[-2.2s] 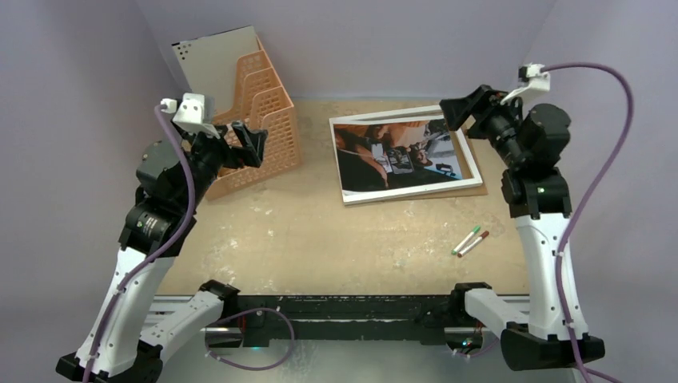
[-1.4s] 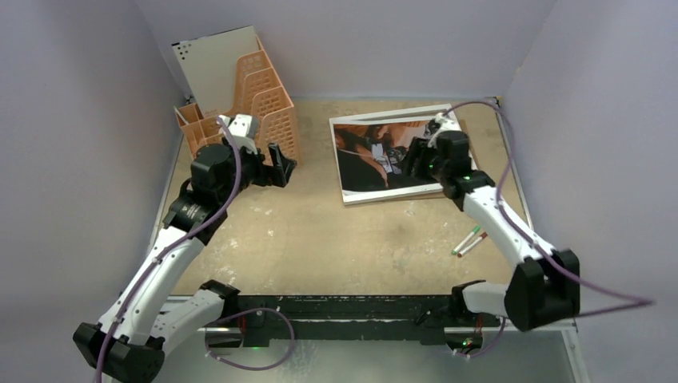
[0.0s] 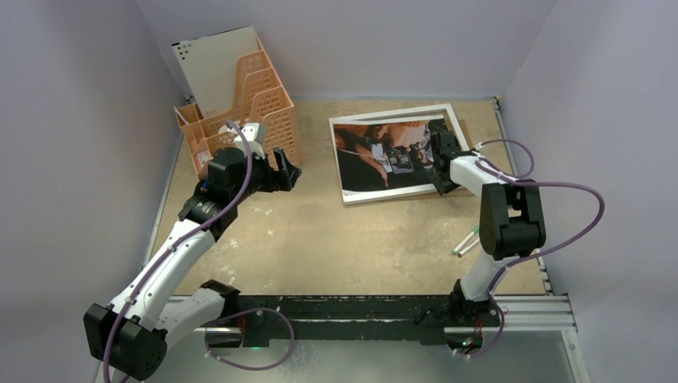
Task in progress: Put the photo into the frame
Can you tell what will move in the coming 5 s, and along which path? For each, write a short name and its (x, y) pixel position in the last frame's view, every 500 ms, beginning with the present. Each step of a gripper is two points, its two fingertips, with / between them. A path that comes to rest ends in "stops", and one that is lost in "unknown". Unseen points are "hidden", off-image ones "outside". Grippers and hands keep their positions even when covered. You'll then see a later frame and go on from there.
white wooden picture frame: (402, 151) (402, 151) (397, 148) (390, 146) (385, 149) (383, 158) (380, 159) (378, 161) (379, 158) (380, 144) (378, 135)
robot's left gripper: (274, 169)/(300, 170) (276, 173)/(301, 173) (278, 179)/(302, 176) (287, 189)/(309, 185) (306, 187)/(325, 185) (372, 185)/(389, 196) (386, 205)/(399, 221) (399, 205)/(402, 210) (401, 202)/(405, 207) (405, 161)/(410, 164) (405, 152)/(409, 154)
robot's right gripper: (436, 180)/(442, 189) (437, 184)/(441, 191) (440, 174)/(443, 181) (430, 176)/(433, 182) (426, 178)/(428, 184) (424, 191)/(426, 198) (423, 190)/(425, 196) (424, 187)/(426, 193) (438, 154)/(449, 172) (437, 141)/(454, 159) (408, 128)/(422, 135)

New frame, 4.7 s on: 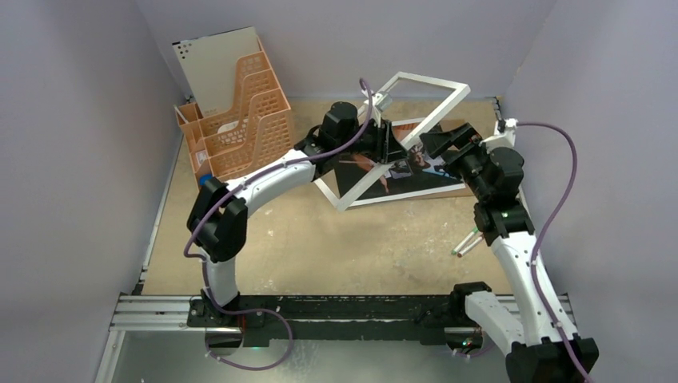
white wooden picture frame: (379, 135) (376, 134) (379, 147) (381, 150) (383, 149) (386, 147) (391, 153) (400, 154) (396, 146) (392, 158) (401, 169)
printed photo: (394, 158) (394, 158) (394, 158) (394, 158) (394, 158) (395, 158) (395, 159) (395, 159) (395, 159) (398, 166) (408, 165)
robot's left gripper: (406, 152)/(410, 155) (403, 148)/(407, 149) (403, 149)/(406, 149) (399, 152)/(402, 151) (386, 149)/(394, 149) (343, 142)/(364, 151) (317, 139)/(344, 148) (310, 143)/(338, 150) (292, 145)/(322, 151) (290, 154)/(321, 158) (287, 160)/(319, 164)
robot's right gripper: (423, 134)/(440, 149) (407, 127)/(418, 132) (408, 126)/(415, 133) (397, 126)/(398, 129) (391, 123)/(391, 124) (392, 120)/(393, 122) (395, 128)/(396, 130) (404, 127)/(406, 129) (390, 96)/(393, 98) (378, 100)/(381, 103) (353, 135)/(358, 137)

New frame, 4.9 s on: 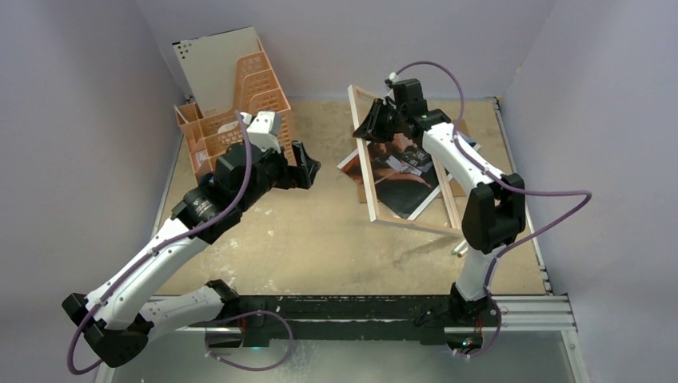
white wooden picture frame: (405, 166) (374, 189) (364, 206) (357, 216) (357, 216) (356, 214) (349, 206) stops
robot's left gripper: (287, 159)/(319, 163) (286, 174)/(317, 176) (278, 179)/(310, 181) (276, 180)/(308, 181) (278, 195)/(308, 195) (277, 215)/(306, 214) (276, 222)/(302, 219) (282, 205)/(309, 202) (353, 170)/(374, 172) (409, 151)/(424, 158) (415, 169)/(429, 175)
robot's right gripper: (355, 135)/(360, 137) (322, 160)/(326, 162) (307, 188)/(312, 191) (301, 166)/(318, 173) (394, 182)/(417, 193) (397, 213)/(409, 218) (396, 204)/(401, 205) (395, 189)/(414, 196) (441, 197)/(451, 211) (436, 196)/(440, 205) (433, 194)/(437, 202)

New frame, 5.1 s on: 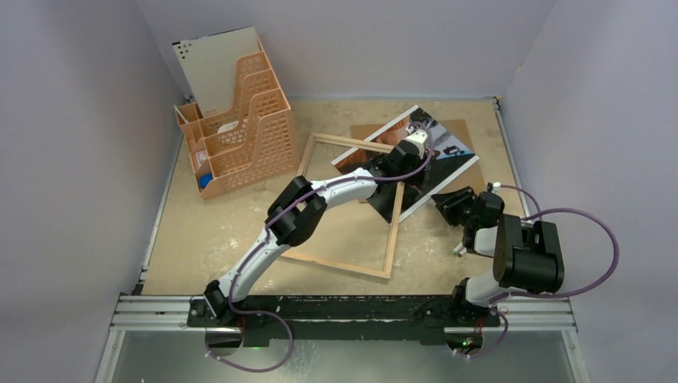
robot's left gripper: (415, 172)/(427, 176) (414, 174)/(424, 177) (415, 175)/(424, 177) (415, 176)/(424, 178) (415, 175)/(424, 178) (415, 175)/(425, 178) (418, 174)/(432, 179) (420, 166)/(438, 175) stops
robot's right gripper: (433, 195)/(437, 202) (433, 192)/(436, 200) (433, 189)/(435, 198) (427, 196)/(428, 202) (439, 183)/(443, 192) (456, 178)/(461, 188) (478, 168)/(484, 178) (481, 159)/(489, 169) (473, 155)/(480, 164) (470, 153)/(475, 161) (473, 149)/(478, 157)

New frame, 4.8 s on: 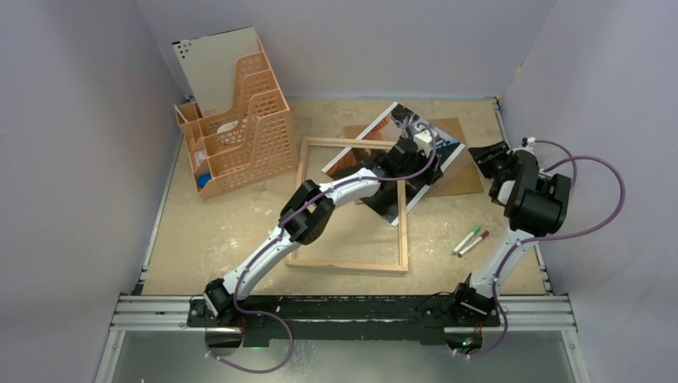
printed photo: (395, 161) (395, 161) (395, 161) (395, 160) (417, 157) (447, 145) (448, 146) (437, 148) stops
clear plastic sheet: (413, 160) (413, 160) (413, 160) (413, 160) (425, 152) (451, 142) (468, 135) (488, 124) (484, 120) (474, 118) (458, 117)
robot's left gripper: (425, 166)/(441, 176) (425, 167)/(440, 177) (425, 167)/(440, 176) (424, 166)/(439, 176) (410, 158)/(427, 167) (411, 144)/(431, 153) (396, 147)/(418, 154) (387, 140)/(411, 148) (367, 114)/(395, 120) (338, 94)/(367, 106) (328, 69)/(342, 81)
robot's right gripper: (471, 148)/(475, 156) (476, 148)/(480, 157) (466, 145)/(470, 152) (462, 155)/(462, 155) (482, 137)/(482, 137) (516, 115)/(516, 115) (538, 98)/(538, 98) (557, 62)/(557, 62) (545, 52)/(545, 52) (479, 68)/(479, 68) (473, 53)/(473, 53)

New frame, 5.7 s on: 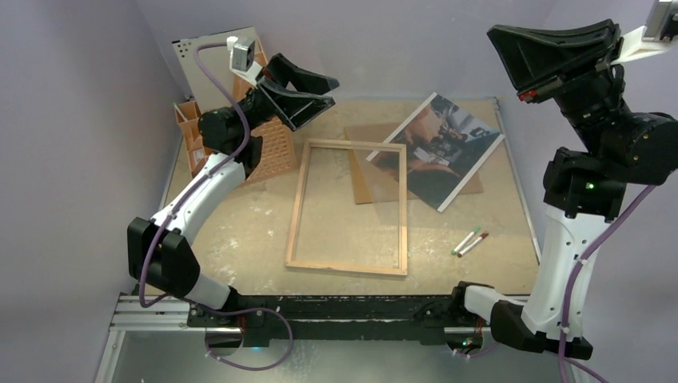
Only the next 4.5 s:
clear plastic sheet: (434, 116) (427, 116) (426, 123) (406, 138) (389, 138) (387, 139) (388, 148) (393, 164) (363, 174) (349, 181)
robot's left gripper: (337, 80)/(332, 98) (353, 106)/(349, 117) (355, 124)/(355, 126) (347, 92)/(347, 93) (339, 74)/(339, 75) (335, 67)/(335, 68) (314, 86)/(328, 86) (279, 185)/(305, 181) (273, 203)/(292, 197) (273, 205)/(288, 199)
robot's right gripper: (496, 25)/(496, 25) (498, 22)/(498, 22) (503, 28)/(503, 28) (456, 95)/(468, 84) (444, 119)/(454, 107) (447, 120)/(447, 120) (440, 127)/(440, 127) (432, 149)/(432, 149) (387, 160)/(387, 160) (368, 156)/(368, 156)

